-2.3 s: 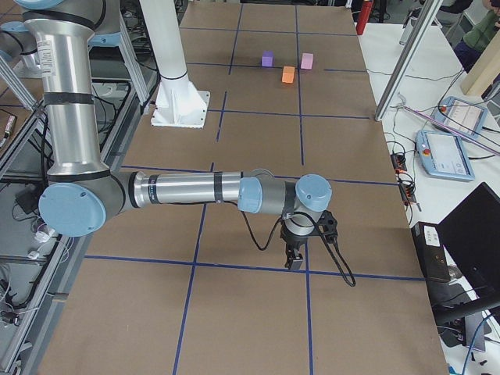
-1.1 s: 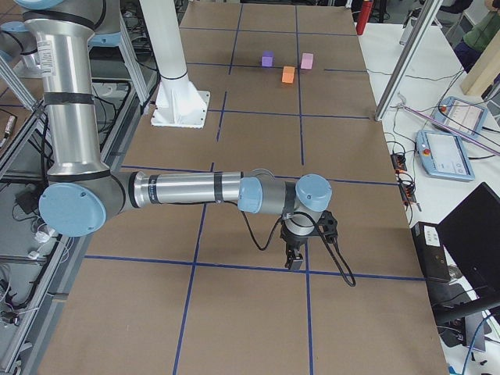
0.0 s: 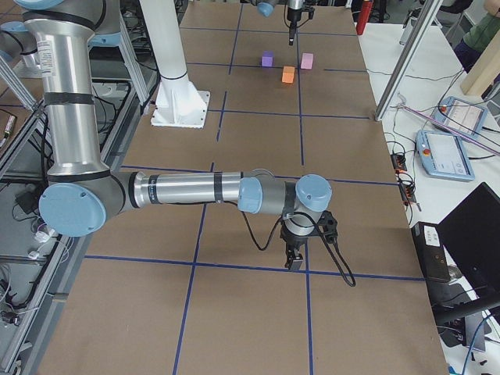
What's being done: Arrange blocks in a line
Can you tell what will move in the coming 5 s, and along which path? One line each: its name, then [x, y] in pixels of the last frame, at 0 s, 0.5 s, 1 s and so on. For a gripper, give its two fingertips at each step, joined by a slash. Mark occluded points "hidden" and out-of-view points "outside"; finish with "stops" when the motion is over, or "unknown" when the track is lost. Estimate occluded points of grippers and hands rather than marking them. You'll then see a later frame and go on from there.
orange block: [288, 75] [288, 75] [288, 75] [288, 75] [288, 75] [288, 75] [288, 75] [289, 73] [294, 62] [297, 52] [293, 50]
left gripper: [291, 45]/[291, 40] [289, 62]/[290, 56] [288, 70]/[289, 64] [287, 73]/[288, 68] [287, 76]/[288, 71] [287, 79]/[287, 73] [287, 79]/[287, 74] [287, 78]/[288, 73] [292, 66]/[293, 61] [294, 57]/[295, 51] [290, 55]/[291, 49]

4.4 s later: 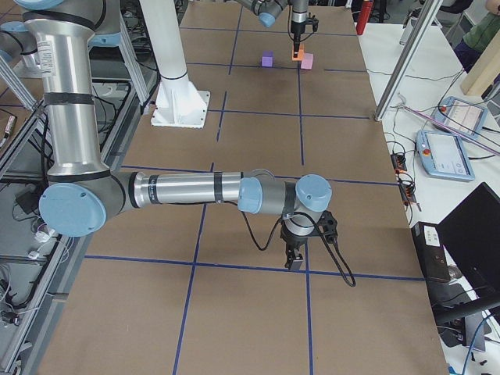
orange block: [298, 52] [294, 50] [290, 49] [290, 52] [291, 55] [290, 57] stops
left gripper: [295, 57]/[296, 52] [291, 55]/[292, 50] [288, 53]/[288, 48] [288, 57]/[289, 51] [289, 60]/[290, 54] [288, 61]/[288, 56] [287, 63]/[287, 57] [286, 64]/[287, 58] [286, 63]/[287, 58] [287, 63]/[287, 57] [289, 57]/[290, 52]

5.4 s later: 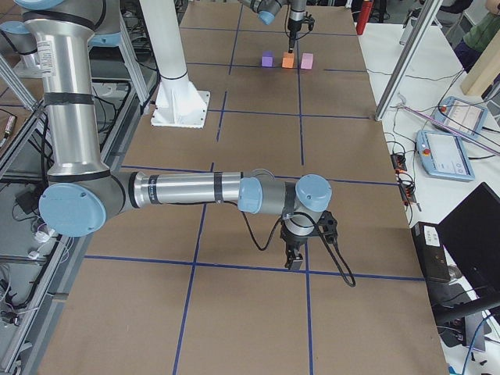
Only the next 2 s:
left gripper: [291, 53]/[291, 48] [296, 32]/[297, 26] outside outside outside

